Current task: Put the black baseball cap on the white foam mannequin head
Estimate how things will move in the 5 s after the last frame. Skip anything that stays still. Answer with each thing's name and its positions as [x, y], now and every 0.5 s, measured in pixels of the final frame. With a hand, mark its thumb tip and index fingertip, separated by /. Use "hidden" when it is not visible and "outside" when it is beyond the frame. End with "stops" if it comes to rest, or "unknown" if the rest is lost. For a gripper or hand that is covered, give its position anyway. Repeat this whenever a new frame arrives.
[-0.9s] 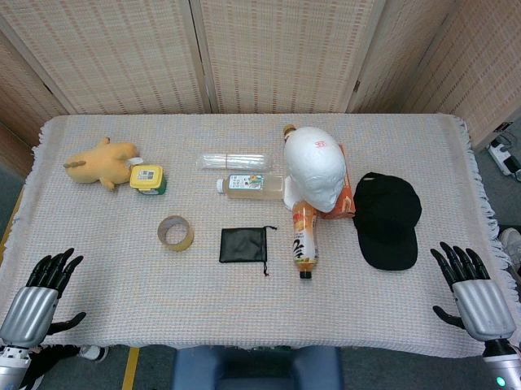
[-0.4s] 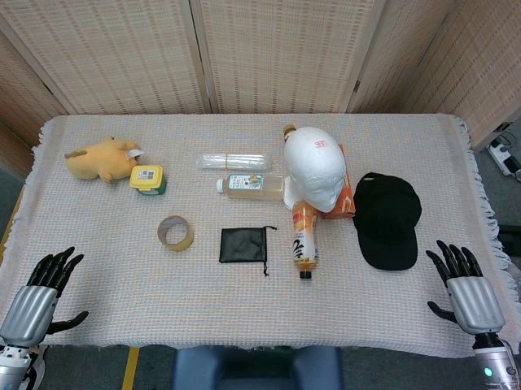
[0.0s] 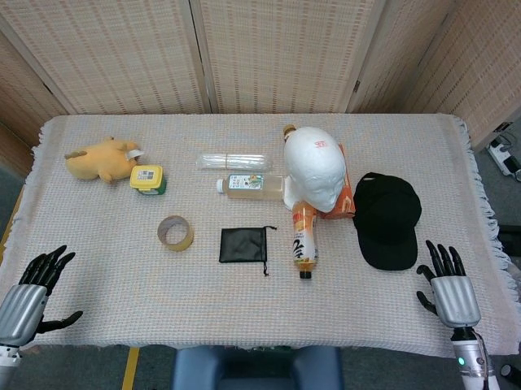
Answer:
black baseball cap: [387, 219] [387, 219] [388, 219] [387, 217] [391, 207] [395, 199] [398, 193] [388, 164] [358, 151] [331, 154] [319, 169]
left robot hand: [81, 312]/[74, 253] [77, 310]/[67, 249] [73, 306]/[63, 248] [72, 302]/[61, 244] [68, 299]/[54, 242] [66, 297]/[52, 241] [65, 297]/[51, 241] [64, 298]/[50, 241] [61, 297]/[45, 240] stops
right robot hand: [418, 292]/[418, 271] [397, 283]/[407, 266] [385, 272]/[395, 257] [384, 266]/[395, 248] [392, 254]/[402, 237] [402, 243]/[414, 224] [410, 234]/[426, 207] [397, 195]/[411, 178] [356, 177]/[369, 165] [321, 181]/[327, 162] [316, 203]/[314, 172]

